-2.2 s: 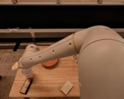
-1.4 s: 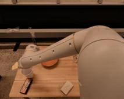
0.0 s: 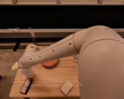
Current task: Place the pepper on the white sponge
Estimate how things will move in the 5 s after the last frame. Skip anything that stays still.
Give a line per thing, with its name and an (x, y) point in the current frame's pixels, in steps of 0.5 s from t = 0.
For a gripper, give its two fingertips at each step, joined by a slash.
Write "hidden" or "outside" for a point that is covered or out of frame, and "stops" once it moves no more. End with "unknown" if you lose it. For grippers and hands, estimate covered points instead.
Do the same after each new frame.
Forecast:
robot's right gripper: (30, 69)/(12, 71) (31, 69)/(13, 71) (45, 66)/(29, 66) (59, 67)/(45, 64) (72, 68)/(58, 63) (79, 70)/(65, 64) (84, 69)/(71, 62) (88, 69)/(76, 62) (91, 68)/(79, 61) (93, 66)/(82, 60) (93, 65)/(83, 58)

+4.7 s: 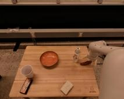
dark red pepper: (86, 63) (86, 63) (86, 63) (83, 64) (79, 64) (75, 67) (69, 74) (63, 81) (61, 85) (63, 87) (64, 88)
robot's right gripper: (93, 66)/(83, 59) (93, 65)/(82, 59) (90, 66)/(82, 61) (86, 65)/(84, 63) (83, 64)/(82, 64) (75, 66)/(74, 65) (69, 71)/(69, 71) (64, 80)/(63, 79) (63, 87)/(62, 86) (66, 90)/(65, 89) (66, 89)/(66, 88)

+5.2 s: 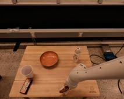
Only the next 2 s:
dark red pepper: (65, 89) (66, 88) (66, 87) (67, 86) (67, 86)
robot's right gripper: (67, 89)/(66, 88) (71, 91)/(64, 85) (73, 91)/(62, 81) (73, 91)/(61, 81) (75, 88)/(63, 79)

